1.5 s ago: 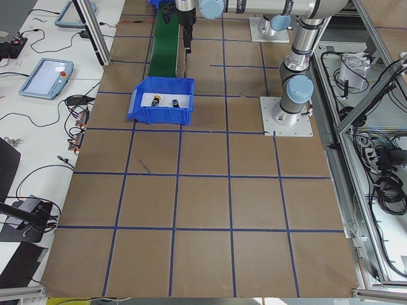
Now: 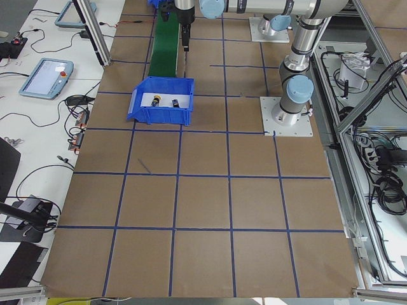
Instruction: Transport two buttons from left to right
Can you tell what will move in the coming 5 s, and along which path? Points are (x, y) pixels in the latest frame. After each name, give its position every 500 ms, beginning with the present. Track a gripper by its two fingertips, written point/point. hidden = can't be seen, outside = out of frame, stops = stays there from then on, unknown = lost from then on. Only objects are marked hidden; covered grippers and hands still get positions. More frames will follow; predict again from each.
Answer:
yellow push button: (156, 101) (156, 101) (156, 101) (156, 101) (156, 101) (156, 101) (156, 101) (156, 101) (153, 93) (151, 81) (154, 66)
robot's left gripper: (187, 52)/(188, 39) (186, 52)/(187, 39) (185, 54)/(186, 41) (178, 58)/(184, 46) (159, 76)/(170, 66) (145, 92)/(160, 86) (146, 102)/(162, 98) (150, 105)/(164, 102) (150, 102)/(156, 100) (147, 86)/(152, 83) (154, 70)/(156, 66)

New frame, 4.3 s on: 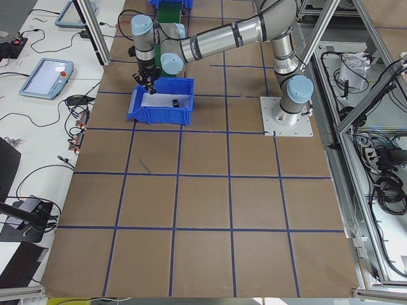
yellow push button: (150, 86) (153, 71) (157, 65) (162, 67) (163, 66) (163, 66) hidden hidden hidden hidden hidden
red push button: (176, 104) (176, 104) (176, 104) (176, 104) (176, 104) (176, 104) (176, 104) (176, 104) (176, 104) (172, 101) (167, 97)
robot's left gripper: (147, 90)/(153, 88) (151, 75)/(154, 71) (159, 69)/(161, 65) (163, 70)/(164, 67) (160, 71)/(162, 65) (159, 68)/(163, 58) (159, 88)/(169, 77) (164, 101)/(177, 92) (167, 107)/(181, 98) (169, 110)/(181, 103) (166, 103)/(170, 100)

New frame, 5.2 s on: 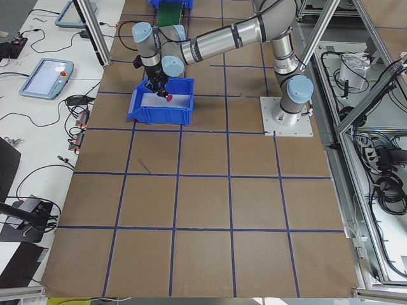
yellow push button: hidden (163, 55) (164, 54) (164, 52) (164, 51) (164, 49) (164, 48) (164, 46) (165, 45) stops
red push button: (165, 95) (158, 73) (159, 70) (161, 70) (163, 70) (163, 69) (163, 68) (163, 67) (163, 65) (163, 63) (164, 62)
robot's left gripper: (160, 96)/(164, 92) (150, 75)/(153, 71) (154, 68)/(155, 64) (157, 72)/(158, 69) (158, 74)/(159, 71) (156, 69)/(158, 59) (163, 46)/(164, 35) (176, 48)/(177, 37) (180, 49)/(181, 38) stops

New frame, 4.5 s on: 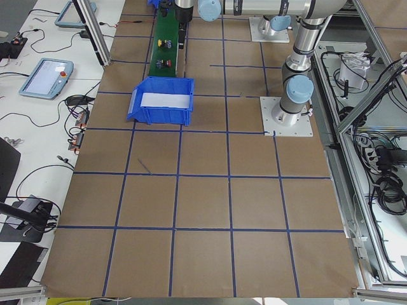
yellow push button: (165, 43) (165, 42) (165, 41) (165, 39) (165, 38) (165, 36) (166, 35) (166, 34) (166, 32) stops
red push button: (163, 64) (164, 62) (164, 61) (164, 59) (164, 58) (165, 56) (165, 55) (165, 53) (165, 52) stops
robot's left gripper: (181, 49)/(182, 38) (181, 49)/(183, 38) (181, 49)/(182, 38) (181, 49)/(182, 37) (181, 49)/(182, 38) (188, 50)/(189, 39) stops
robot's right gripper: outside outside outside outside outside outside (172, 9)/(174, 1) (167, 21)/(169, 13) (165, 27)/(167, 19) (166, 29)/(168, 21) (166, 31)/(168, 23)

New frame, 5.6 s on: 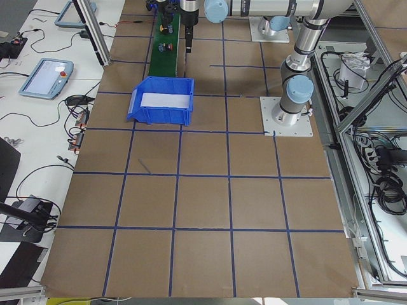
red push button: (165, 47) (166, 46) (166, 44) (166, 43) (166, 42) (166, 40) (166, 39) (166, 37) (167, 36) stops
robot's right gripper: (167, 32)/(169, 24) (167, 31)/(168, 25) (166, 18)/(166, 18) (166, 15)/(166, 15) (167, 23)/(168, 18) (169, 27)/(170, 21) (168, 20)/(168, 17) (162, 3)/(162, 0) outside outside outside

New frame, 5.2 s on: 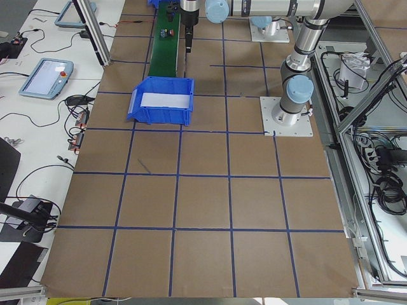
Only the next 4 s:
robot's right gripper: outside outside outside (169, 1)/outside (167, 19)/(165, 11) (165, 27)/(163, 19) (165, 30)/(163, 23) (164, 20)/(164, 17) outside

